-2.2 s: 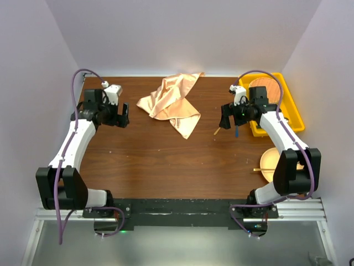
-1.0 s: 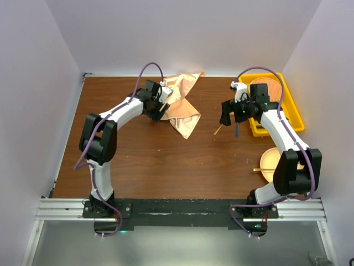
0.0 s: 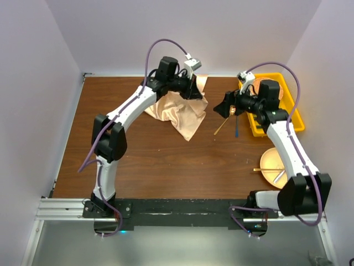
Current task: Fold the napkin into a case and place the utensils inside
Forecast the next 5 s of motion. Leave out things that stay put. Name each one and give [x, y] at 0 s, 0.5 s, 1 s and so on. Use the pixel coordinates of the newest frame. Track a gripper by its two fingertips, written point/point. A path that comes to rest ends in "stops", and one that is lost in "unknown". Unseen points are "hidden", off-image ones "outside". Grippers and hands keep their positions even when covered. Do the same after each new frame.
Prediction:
peach satin napkin: [180, 108] [180, 112] [182, 115] [183, 116] [183, 115] [183, 112] [184, 106] [181, 103] [171, 104] [160, 106] [149, 108]
robot's left gripper: [202, 96]/[202, 96] [205, 93]/[205, 93] [204, 95]/[205, 95] [156, 116]/[164, 129] [165, 141]/[169, 155] [172, 147]/[172, 154] [147, 108]/[147, 108] [123, 84]/[123, 84] [101, 37]/[101, 37] [89, 54]/[89, 54] [112, 137]/[113, 138]
robot's right gripper: [214, 109]/[227, 102] [201, 109]/[213, 97] [204, 100]/[204, 100] [209, 100]/[209, 100] [212, 96]/[212, 96] [213, 95]/[213, 95] [214, 83]/[214, 83] [215, 59]/[215, 59] [197, 25]/[197, 25] [195, 41]/[195, 41] [192, 119]/[204, 114]

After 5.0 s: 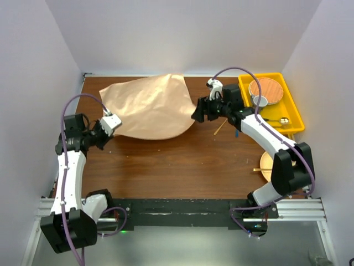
peach satin napkin: [149, 108] [145, 127] [145, 127] [145, 127] [145, 127] [145, 127] [145, 128] [145, 129] [146, 130] stops
robot's left gripper: [112, 135]/[113, 136] [106, 141]/[114, 152] [106, 140]/[115, 145] [107, 148]/[113, 150] [111, 157]/[111, 157] [105, 149]/[111, 151] [108, 154]/[111, 154] [106, 161]/[107, 162] [105, 158]/[109, 163] [107, 154]/[112, 157] [106, 169]/[106, 169]
robot's right gripper: [192, 117]/[203, 113] [191, 114]/[200, 106] [181, 133]/[184, 130] [182, 136]/[183, 134] [182, 135]/[183, 134] [182, 135]/[183, 134] [182, 135]/[183, 134] [183, 135]/[183, 134] [186, 138]/[186, 137] stops

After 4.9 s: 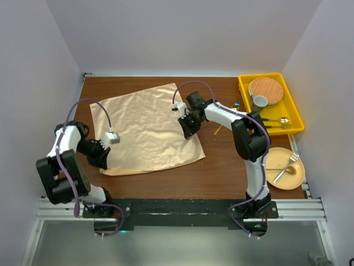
peach satin napkin: [147, 131] [145, 134] [151, 138] [158, 144] [159, 143] [159, 140] stops
robot's left gripper: [107, 168]/[107, 168] [103, 169]/[104, 181] [101, 144]/[107, 150] [116, 140]/[121, 143] [119, 125]/[124, 127] [112, 104]/[124, 109] [102, 69]/[117, 73] [108, 86]/[121, 87] [108, 87]/[121, 89] [108, 91]/[121, 92] [110, 93]/[121, 94]
robot's right gripper: [186, 138]/[187, 137] [187, 138]/[187, 137] [191, 144]/[192, 144] [198, 156]/[200, 155] [195, 119]/[198, 118] [197, 88]/[206, 85] [197, 77]/[206, 74] [201, 96]/[205, 95] [204, 98]/[208, 97] [205, 97]/[207, 96] [206, 96]/[206, 96]

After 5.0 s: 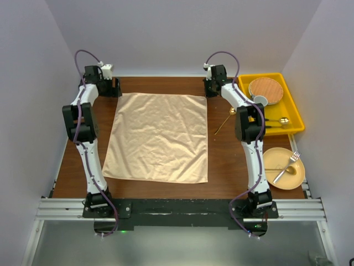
peach satin napkin: [159, 139] [159, 139] [159, 137] [159, 134] [158, 134] [157, 140] [154, 150] stops
robot's left gripper: [109, 93]/[122, 94] [116, 93]/[122, 94] [121, 92]/[121, 92] [120, 88]/[120, 88] [114, 84]/[114, 84] [108, 106]/[108, 106] [111, 143]/[111, 143] [109, 142]/[109, 142] [109, 140]/[109, 140] [109, 137]/[109, 137] [105, 140]/[105, 140]
robot's right gripper: [206, 96]/[206, 96] [204, 94]/[204, 94] [203, 91]/[203, 91] [203, 89]/[203, 89] [203, 88]/[203, 88] [204, 104]/[204, 104] [210, 130]/[210, 130] [197, 127]/[203, 125] [195, 126]/[202, 124] [198, 126]/[198, 126] [201, 128]/[201, 128]

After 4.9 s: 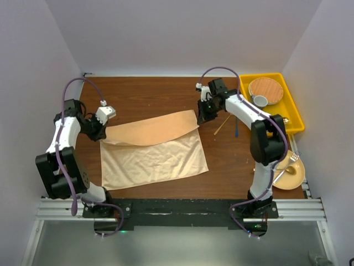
peach satin napkin: [154, 151] [155, 156] [153, 158] [153, 158] [152, 158] [162, 152] [171, 147] [169, 142] [167, 136] stops
robot's left gripper: [106, 136]/[106, 136] [105, 157]/[105, 157] [104, 172]/[104, 173] [100, 155]/[104, 163] [93, 143]/[101, 146] [98, 143]/[105, 145] [111, 139]/[118, 141] [119, 134]/[119, 134] [113, 123]/[117, 123] [111, 139]/[116, 139] [112, 146]/[117, 146]
robot's right gripper: [198, 124]/[198, 124] [206, 144]/[206, 144] [204, 156]/[204, 156] [197, 142]/[204, 138] [192, 132]/[199, 128] [201, 128]/[201, 128] [209, 122]/[209, 122] [209, 120]/[209, 120] [202, 117]/[211, 115] [212, 132]/[219, 130] [215, 138]/[220, 137]

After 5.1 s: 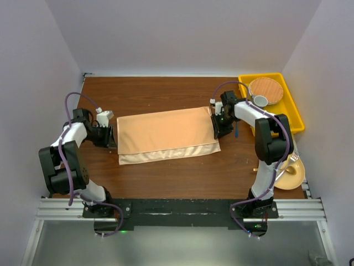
robot's left gripper: [112, 146]/[117, 147] [112, 146]/[117, 147] [114, 148]/[118, 149] [118, 150]/[122, 151] [117, 153]/[122, 154] [120, 152]/[120, 152] [119, 154]/[119, 154] [120, 157]/[120, 157] [120, 159]/[120, 159] stops
robot's right gripper: [215, 138]/[219, 137] [217, 139]/[218, 139] [217, 139]/[217, 139] [218, 137]/[218, 137] [218, 137]/[218, 137] [218, 136]/[218, 136] [220, 136]/[220, 136] [221, 141]/[221, 141] [220, 143]/[220, 143] [219, 145]/[219, 145] [220, 147]/[220, 147]

